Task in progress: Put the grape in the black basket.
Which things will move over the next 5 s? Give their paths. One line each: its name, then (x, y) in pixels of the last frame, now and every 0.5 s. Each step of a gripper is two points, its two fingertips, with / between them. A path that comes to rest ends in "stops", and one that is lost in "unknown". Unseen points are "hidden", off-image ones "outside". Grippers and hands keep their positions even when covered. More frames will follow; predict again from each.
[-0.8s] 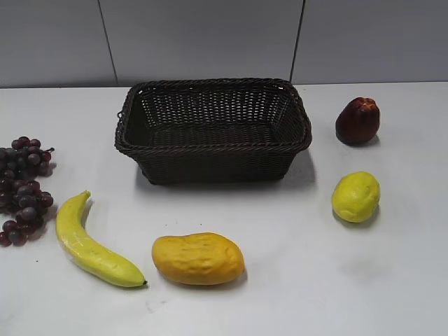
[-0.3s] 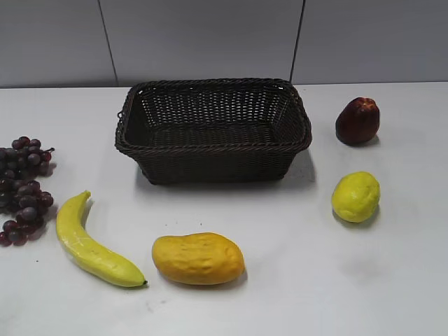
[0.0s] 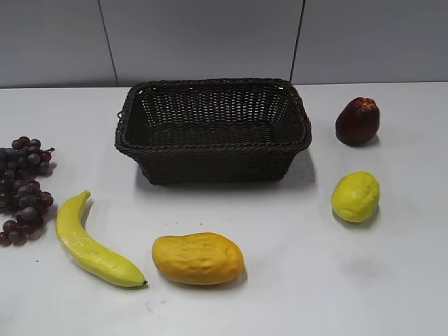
bunch of purple grapes: (23, 190) (23, 190) (23, 190) (23, 190) (23, 190) (23, 190) (23, 191) (25, 189) (27, 161) (29, 133) (70, 67)
black robot gripper: outside outside outside outside outside outside (1, 197)/(18, 190) (6, 200)/(25, 190) (6, 165)/(24, 155) (7, 130)/(24, 119) (46, 53)/(65, 48)

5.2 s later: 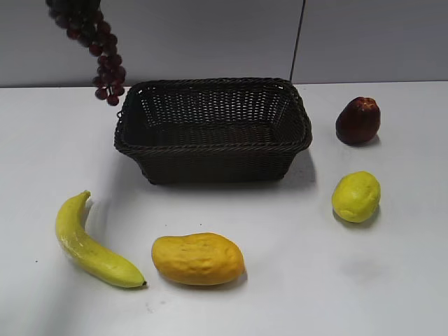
bunch of purple grapes: (91, 35) (160, 27) (176, 67) (196, 103) (208, 117) (209, 130) stops
black robot gripper: (66, 15)/(85, 13) outside (155, 72)/(176, 65) (173, 119)/(191, 110) (187, 117)/(205, 111) (135, 86)/(163, 87) (33, 56)/(66, 62) (0, 59)/(21, 65) outside outside outside

